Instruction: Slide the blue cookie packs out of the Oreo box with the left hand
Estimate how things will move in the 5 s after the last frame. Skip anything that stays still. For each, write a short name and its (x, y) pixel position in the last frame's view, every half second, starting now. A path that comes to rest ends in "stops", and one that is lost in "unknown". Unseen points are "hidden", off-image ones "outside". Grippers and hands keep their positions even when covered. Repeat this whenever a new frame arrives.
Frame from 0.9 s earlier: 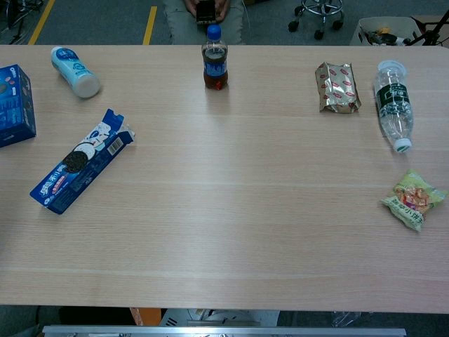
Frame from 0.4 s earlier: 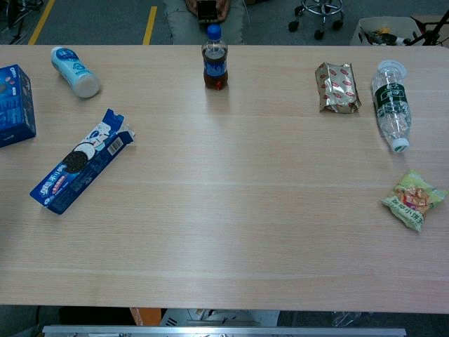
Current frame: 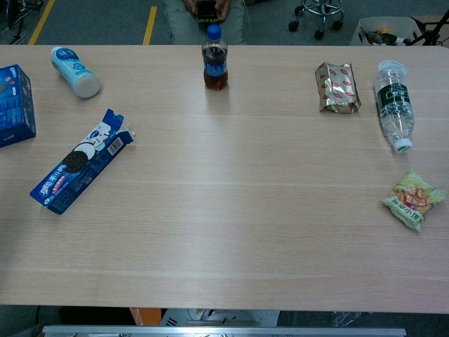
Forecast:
long blue Oreo box: (83, 163) (83, 163) (83, 163) (83, 163) (78, 162) (75, 161) (74, 161) (78, 158) (95, 154) (118, 151) (121, 137)
robot's left hand: outside (34, 153) (62, 164) (70, 170) (54, 167) (33, 162) (42, 166) (43, 166) (63, 152) (83, 142) (82, 120)

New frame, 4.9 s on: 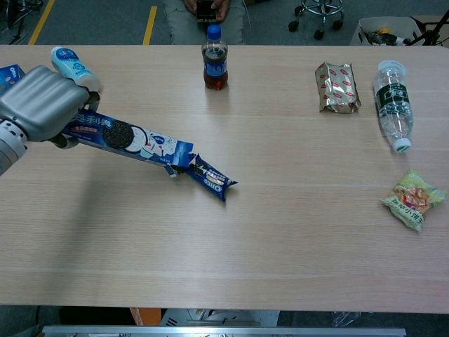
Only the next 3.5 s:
long blue Oreo box: (125, 139) (107, 128) (81, 130) (74, 147) (92, 170) (108, 180) (114, 183) (114, 183)
blue cookie pack with white lettering: (209, 177) (224, 183) stops
robot's left hand: (85, 124) (63, 112) (38, 116) (30, 135) (50, 164) (75, 167) (55, 139) (1, 119)

